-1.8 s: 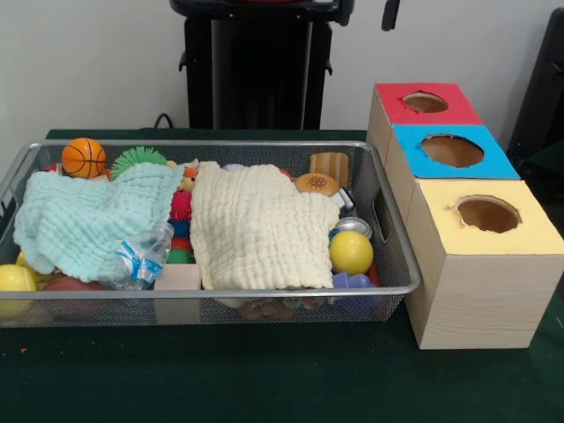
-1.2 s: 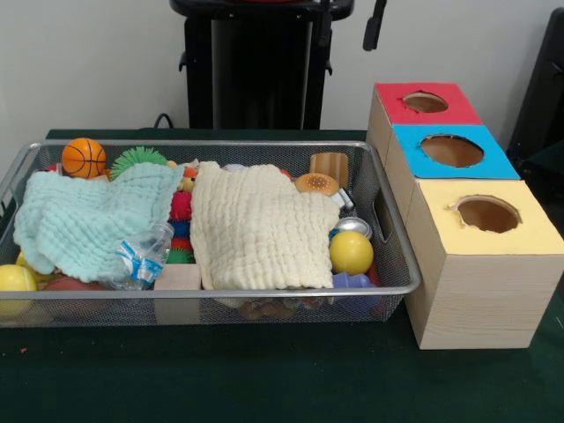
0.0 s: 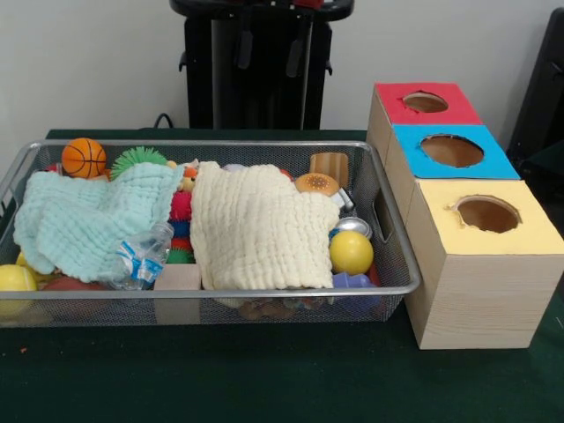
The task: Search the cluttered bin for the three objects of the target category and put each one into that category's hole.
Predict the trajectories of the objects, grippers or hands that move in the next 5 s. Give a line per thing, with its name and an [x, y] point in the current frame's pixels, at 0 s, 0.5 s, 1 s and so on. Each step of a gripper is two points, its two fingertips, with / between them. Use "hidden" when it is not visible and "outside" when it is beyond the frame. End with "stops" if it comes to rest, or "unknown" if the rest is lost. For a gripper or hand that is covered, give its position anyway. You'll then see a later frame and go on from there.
gripper: [282, 71]/[243, 64] [213, 75]/[172, 68] [145, 94]/[99, 85] [142, 141]/[94, 135] [171, 196]/[126, 192] [180, 220]/[136, 217] [178, 235]/[135, 231] [147, 247]/[104, 241] [134, 263]/[92, 257] [143, 264]/[103, 259] [151, 262]/[112, 257]

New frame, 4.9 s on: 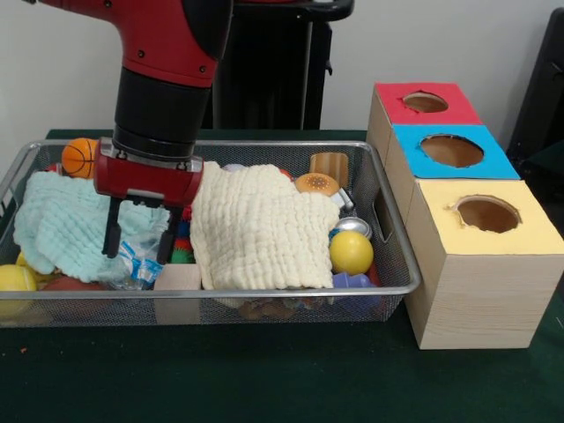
crushed clear plastic bottle: [141, 259] [141, 259] [141, 259] [142, 258] [142, 258] [143, 258] [148, 248] [156, 229] [181, 223] [236, 201] [276, 173]
gripper: [151, 261]/[111, 257] [146, 260]/[108, 256] [145, 263]/[109, 259] [154, 270]/[119, 267] [145, 273]/[126, 271] [145, 273]/[126, 271] [150, 259]/[131, 257] [157, 234]/[137, 232] [182, 230]/[161, 230] [238, 212]/[219, 213] [288, 182]/[270, 185]

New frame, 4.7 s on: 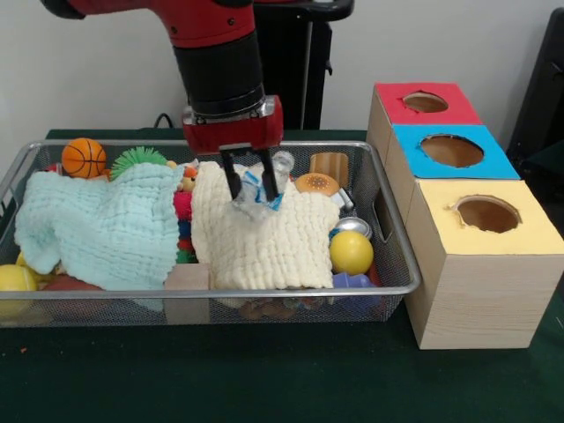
crushed clear plastic bottle: [260, 187] [287, 164] [329, 125] [415, 86] [425, 87] [425, 93] [424, 105] [425, 112] [433, 105] [442, 98] [447, 96]
gripper: [266, 198]/[247, 200] [292, 175]/[274, 178] [335, 135]/[316, 138] [427, 89]/[408, 93] [442, 88]/[422, 92] [434, 101]/[415, 105] [432, 114]/[413, 117] [433, 119]/[415, 123] [438, 111]/[421, 115] [448, 105]/[431, 108] [453, 104]/[435, 108]

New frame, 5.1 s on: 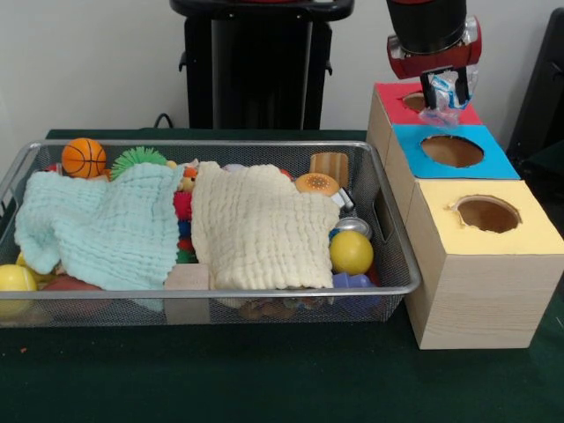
crushed clear plastic bottle: [448, 96] [462, 93] [472, 101] [481, 127] [479, 130] [478, 131] [470, 126] [464, 126] [461, 133] [458, 130] [456, 126]
gripper: [454, 104]/[437, 108] [469, 100]/[451, 105] [480, 110]/[463, 114] [490, 133]/[472, 137] [489, 137]/[470, 142] [487, 136]/[469, 141] [481, 131]/[463, 136] [474, 131]/[455, 135] [471, 139]/[453, 143] [468, 134]/[451, 138] [474, 121]/[443, 129]

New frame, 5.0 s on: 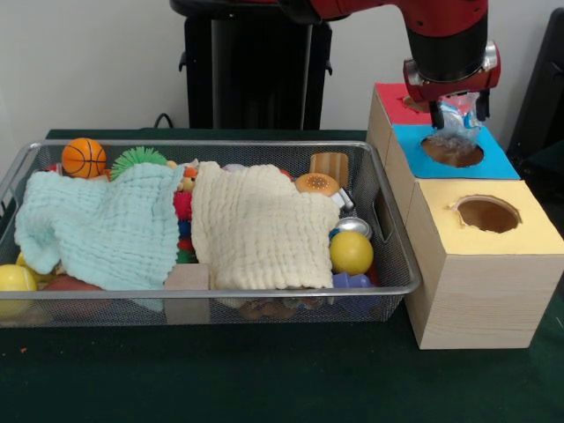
crushed clear plastic bottle: [456, 126] [459, 125] [460, 125] [453, 144] hidden hidden hidden hidden hidden hidden hidden
cream cloth: [261, 228] [261, 228] [261, 228] [261, 228] [261, 228] [261, 228] [261, 228] [261, 228] [261, 228] [261, 228] [252, 220]
gripper: [474, 121]/[443, 129] [479, 120]/[448, 127] [481, 121]/[449, 128] [467, 152]/[434, 157] [463, 148]/[432, 152] [440, 146]/[407, 147] [398, 141]/[362, 135] [356, 173]/[317, 164] [310, 218]/[276, 208] [279, 241]/[246, 231] [234, 250]/[234, 250]

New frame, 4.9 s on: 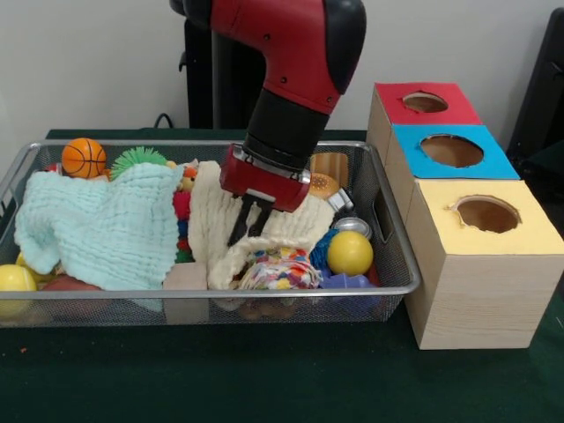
cream cloth: [252, 220] [250, 219] [278, 184] [297, 149] [250, 112] [210, 90] [187, 89] [184, 116] [208, 153] [246, 179] [270, 198]
gripper: [252, 251]/[230, 244] [232, 251]/[232, 251] [277, 187]/[277, 187] [297, 98]/[297, 98] [249, 55]/[249, 55] [208, 25]/[208, 25] [179, 25]/[179, 25] [168, 47]/[168, 47] [185, 105]/[185, 105] [232, 143]/[232, 143] [267, 183]/[267, 183]

